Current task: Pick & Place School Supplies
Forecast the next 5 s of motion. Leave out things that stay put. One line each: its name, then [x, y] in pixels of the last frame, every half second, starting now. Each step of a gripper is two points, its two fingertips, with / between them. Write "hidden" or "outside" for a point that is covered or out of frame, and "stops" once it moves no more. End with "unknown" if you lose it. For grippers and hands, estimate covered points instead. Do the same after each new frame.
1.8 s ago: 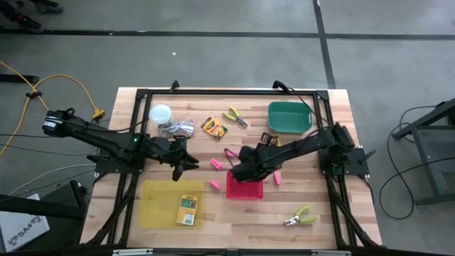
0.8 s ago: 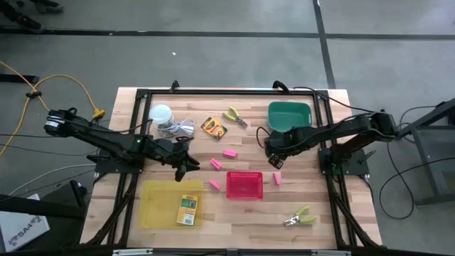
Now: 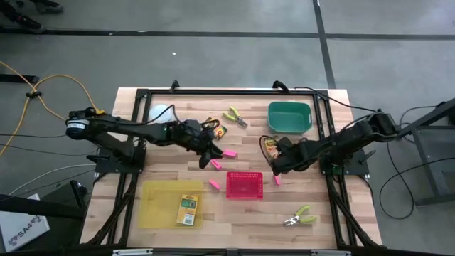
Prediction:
robot's left gripper: [223, 151]/[224, 155] [227, 142]/[228, 145] [236, 143]/[236, 147] [241, 139]/[242, 143] [241, 139]/[242, 144] [241, 139]/[242, 144] [242, 144]/[242, 148] [244, 143]/[244, 146] [246, 143]/[246, 147] [247, 145]/[247, 148] [250, 143]/[251, 146]
robot's right gripper: [284, 154]/[287, 151] [292, 154]/[296, 152] [291, 150]/[296, 149] [290, 147]/[294, 146] [287, 147]/[289, 146] [286, 151]/[286, 151] [283, 151]/[283, 151] [281, 151]/[281, 151] [277, 151]/[277, 151] [276, 152]/[276, 152] [273, 151]/[273, 151]

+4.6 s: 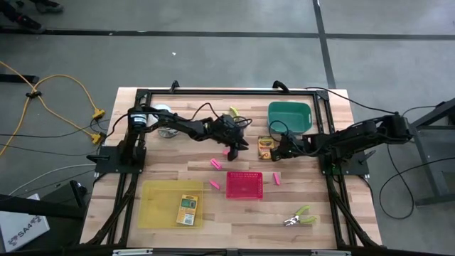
robot's left gripper: [249, 144]/[249, 147] [251, 143]/[252, 145] [250, 140]/[252, 140] [256, 144]/[258, 143] [255, 143]/[258, 143] [255, 143]/[258, 143] [252, 144]/[255, 144] [251, 144]/[254, 143] [248, 144]/[252, 144] [253, 144]/[256, 144] [253, 147]/[256, 147]
robot's right gripper: [275, 152]/[275, 152] [273, 151]/[273, 151] [275, 151]/[275, 151] [277, 152]/[277, 152] [277, 151]/[277, 151] [273, 152]/[273, 152] [273, 152]/[273, 152] [268, 153]/[268, 153] stops

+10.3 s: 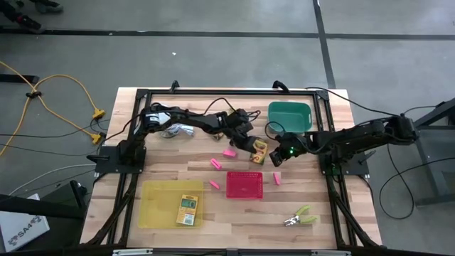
yellow crayon box with colorful front: [259, 151] [253, 148] [235, 150] [213, 174] [194, 191] [178, 200] [170, 208] [169, 206] [171, 206] [173, 208] [174, 208]
robot's left gripper: [255, 152]/[256, 152] [248, 150]/[249, 150] [229, 151]/[230, 152] [208, 174]/[208, 175] [188, 188]/[188, 190] [172, 198]/[172, 200] [167, 207]/[166, 208] [166, 204]/[166, 205] [165, 205]/[166, 207] [168, 208]/[169, 210] [169, 207]/[170, 209]
robot's right gripper: [269, 154]/[269, 154] [270, 155]/[270, 155] [270, 155]/[270, 155] [270, 160]/[270, 160] [269, 162]/[269, 162] [268, 166]/[268, 166] stops

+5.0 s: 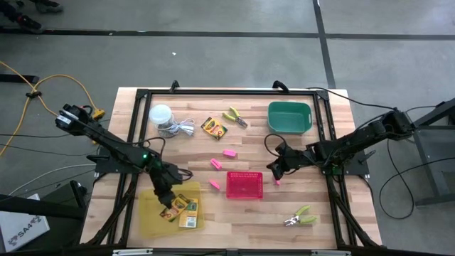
robot's left gripper: [169, 207]/[170, 209] [168, 207]/[169, 210] [161, 211]/[162, 214] [161, 212]/[163, 214] [184, 190]/[182, 189] [192, 159]/[188, 158] [201, 139]/[195, 140] [212, 119]/[207, 121] [209, 99]/[202, 101] [229, 103]/[222, 104] [229, 99]/[223, 100]

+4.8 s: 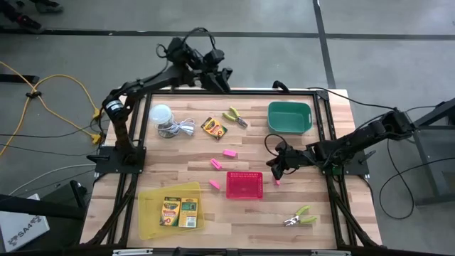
robot's left gripper: [230, 93]/[224, 94] [230, 101]/[223, 103] [237, 101]/[230, 105] [251, 85]/[250, 89] [245, 91]/[246, 96] [241, 96]/[243, 99] [238, 103]/[240, 106] [231, 109]/[233, 113] [214, 112]/[217, 117] [213, 123]/[214, 128] [212, 125]/[213, 130]
robot's right gripper: [266, 163]/[266, 163] [266, 163]/[266, 163] [266, 163]/[266, 163] [267, 166]/[267, 166] [267, 167]/[267, 167] [267, 167]/[267, 167] [267, 167]/[267, 167] [267, 167]/[267, 167] [267, 167]/[267, 167] [266, 167]/[266, 167] [259, 157]/[259, 157]

